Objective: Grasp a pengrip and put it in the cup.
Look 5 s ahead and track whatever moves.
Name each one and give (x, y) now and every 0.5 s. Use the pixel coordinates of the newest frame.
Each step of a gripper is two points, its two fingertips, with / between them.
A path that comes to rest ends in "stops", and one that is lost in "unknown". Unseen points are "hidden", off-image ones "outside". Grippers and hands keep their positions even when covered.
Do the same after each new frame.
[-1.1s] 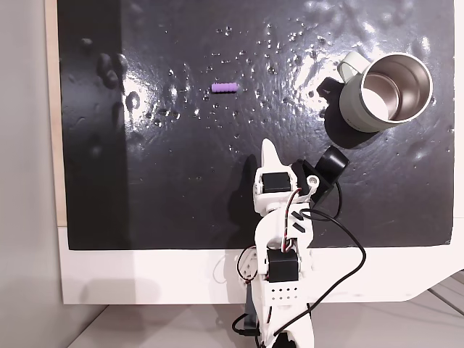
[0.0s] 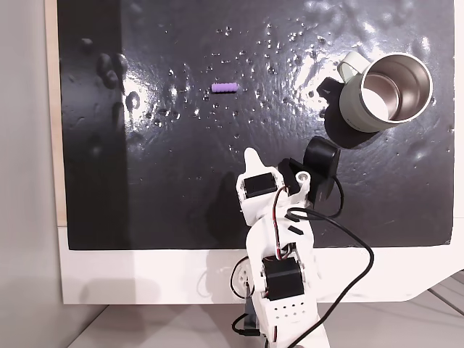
purple pen grip: (225, 88) (225, 88) (225, 88) hidden hidden hidden hidden hidden hidden hidden (373, 93)
gripper: (254, 148)/(254, 148) (244, 119)/(245, 91) (238, 106)/(240, 78) (230, 98)/(231, 72) (225, 103)/(226, 81) (225, 102)/(225, 101) (215, 72)/(215, 71) (274, 75)/(274, 73) (377, 96)/(377, 95) (409, 89)/(414, 83) (409, 88)/(437, 52)

